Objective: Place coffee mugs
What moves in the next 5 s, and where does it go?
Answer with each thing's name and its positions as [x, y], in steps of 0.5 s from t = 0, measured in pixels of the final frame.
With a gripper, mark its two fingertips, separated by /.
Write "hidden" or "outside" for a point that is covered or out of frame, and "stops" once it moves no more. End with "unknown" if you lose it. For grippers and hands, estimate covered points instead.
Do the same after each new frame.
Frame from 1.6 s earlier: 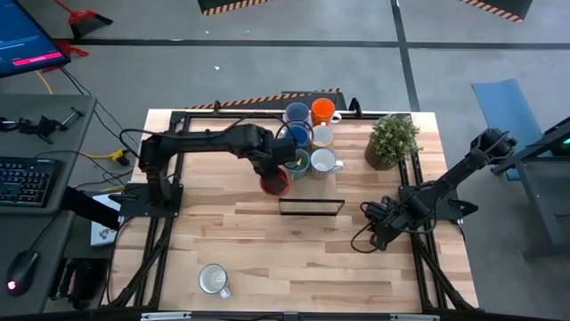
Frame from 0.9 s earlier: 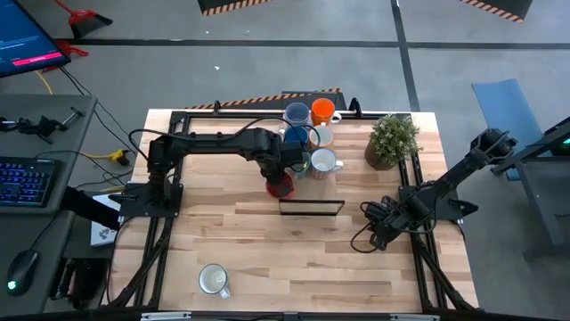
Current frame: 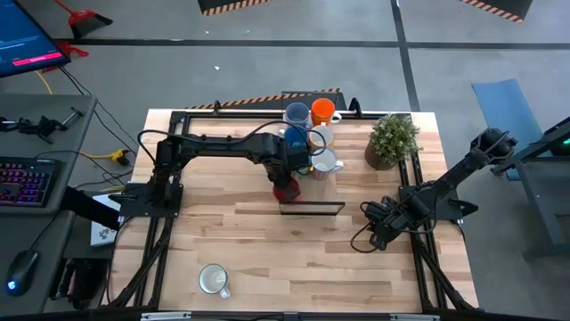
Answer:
robot's left gripper: [283, 183]/[283, 183] [284, 184]/[284, 184] [284, 182]/[285, 184] [286, 182]/[287, 184] [287, 180]/[289, 184] [288, 180]/[291, 184] [299, 171]/[302, 175] [275, 187]/[277, 193] [258, 240]/[259, 247] [213, 280]/[214, 288] [188, 293]/[189, 301]
robot's right gripper: [368, 229]/[369, 226] [368, 229]/[369, 226] [368, 229]/[369, 225] [368, 229]/[369, 225] [367, 227]/[368, 224] [367, 227]/[368, 224] [367, 227]/[368, 224] [367, 227]/[367, 223] [363, 241]/[363, 238] [357, 255]/[356, 252] [356, 255]/[356, 252]

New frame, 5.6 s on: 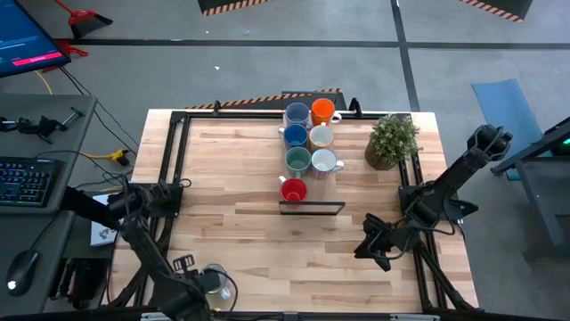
white mug: [215, 279] [235, 271] [261, 253] [286, 235] stops
robot's left gripper: [193, 282]/[194, 288] [214, 271]/[215, 277] [242, 253]/[243, 259] [271, 235]/[272, 241] [249, 226]/[249, 233] [208, 213]/[209, 220] [207, 193]/[209, 199] stops
robot's right gripper: [355, 257]/[355, 254] [356, 255]/[356, 251] [356, 251]/[356, 247] [356, 250]/[356, 246] [353, 248]/[353, 244] [335, 236]/[334, 232] [318, 216]/[319, 212] [300, 240]/[302, 237] [295, 243]/[300, 237] [300, 235]/[307, 229] [296, 237]/[303, 232]

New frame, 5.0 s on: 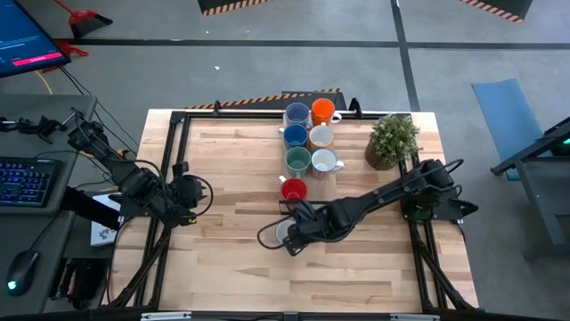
white mug: [289, 234] [289, 234] [287, 234] [285, 235] [284, 237] [283, 238] [280, 241] [274, 245] [274, 232] [306, 175] [324, 170]
robot's right gripper: [296, 237]/[303, 232] [294, 233]/[301, 228] [294, 233]/[299, 230] [292, 236]/[296, 233] [289, 236]/[294, 233] [286, 236]/[291, 233] [286, 236]/[291, 233] [285, 236]/[285, 235] [279, 221]/[279, 221] [313, 170]/[313, 170] [327, 163]/[327, 163]

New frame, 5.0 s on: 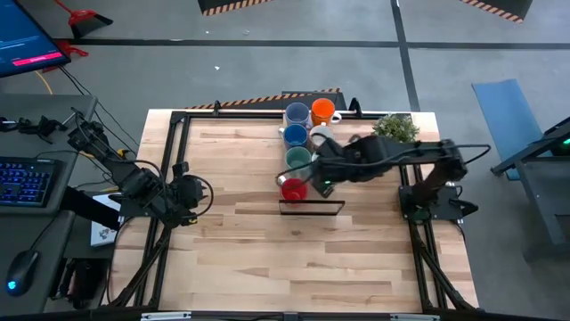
white mug: [324, 170] [329, 176] [334, 181] [327, 189] [323, 192] stops
robot's right gripper: [327, 163]/[327, 163] [352, 172]/[352, 172] [340, 175]/[340, 175] [331, 182]/[331, 182] [326, 187]/[327, 187] [325, 186]/[328, 183] [330, 182]/[333, 180] [343, 183]/[344, 179] [333, 200]/[334, 195] [354, 204]/[353, 199] [358, 202]/[357, 198]

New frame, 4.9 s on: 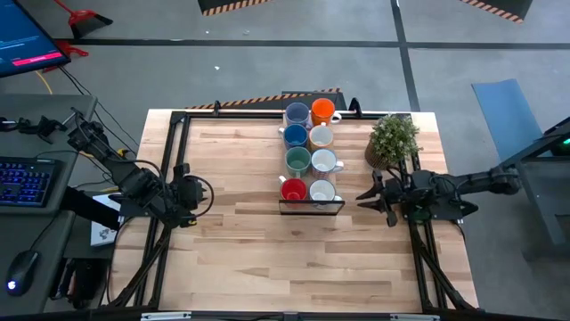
robot's left gripper: [206, 191]/[207, 198] [206, 191]/[207, 198] [206, 191]/[207, 198] [206, 191]/[207, 198] [231, 191]/[232, 197] [217, 168]/[216, 174] [221, 174]/[221, 179] [226, 179]/[225, 184] stops

